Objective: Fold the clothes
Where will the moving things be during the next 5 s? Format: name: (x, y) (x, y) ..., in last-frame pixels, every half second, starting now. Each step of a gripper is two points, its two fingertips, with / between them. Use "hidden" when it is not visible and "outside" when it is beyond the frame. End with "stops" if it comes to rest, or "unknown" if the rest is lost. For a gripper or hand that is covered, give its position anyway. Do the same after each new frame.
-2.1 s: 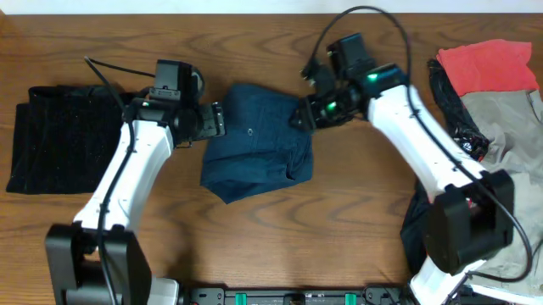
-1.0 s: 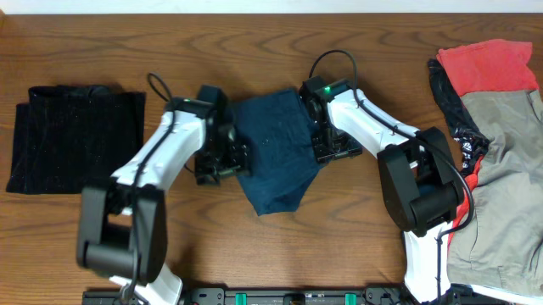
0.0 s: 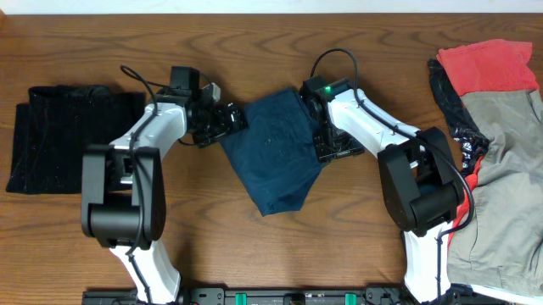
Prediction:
folded navy blue shorts: (273, 149) (239, 131) (120, 93) (90, 90) (88, 98) (85, 104) (81, 104) stops
robot's left gripper: (224, 135)/(247, 125) (205, 116)/(205, 116) (58, 69)/(59, 69) (13, 124)/(20, 116) (8, 148)/(29, 112) (104, 100)/(128, 79) (172, 156)/(214, 148) (156, 178)/(202, 171) (146, 187)/(194, 185) stops
robot's right gripper: (331, 160)/(354, 155) (337, 154)/(361, 150) (347, 133)/(374, 131) (347, 136)/(375, 133) (347, 137)/(377, 134) (338, 132)/(373, 130) (361, 131)/(396, 140) (380, 130)/(421, 138) (397, 172)/(443, 178) (397, 203)/(444, 210) (399, 186)/(446, 190)

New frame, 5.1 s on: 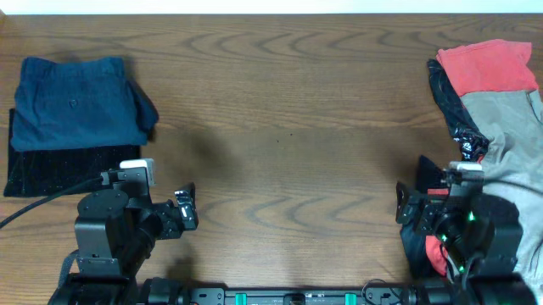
robot's left gripper: (146, 188)/(193, 185) (146, 188)/(194, 186) (146, 188)/(194, 186) (146, 188)/(194, 186) (146, 188)/(194, 186) (146, 188)/(194, 186) (141, 189)/(188, 187) (143, 167)/(190, 167) (149, 167)/(195, 168) (153, 171)/(197, 172) (153, 171)/(197, 172)
robot's right gripper: (399, 181)/(447, 183) (398, 171)/(447, 167) (386, 174)/(433, 166) stops

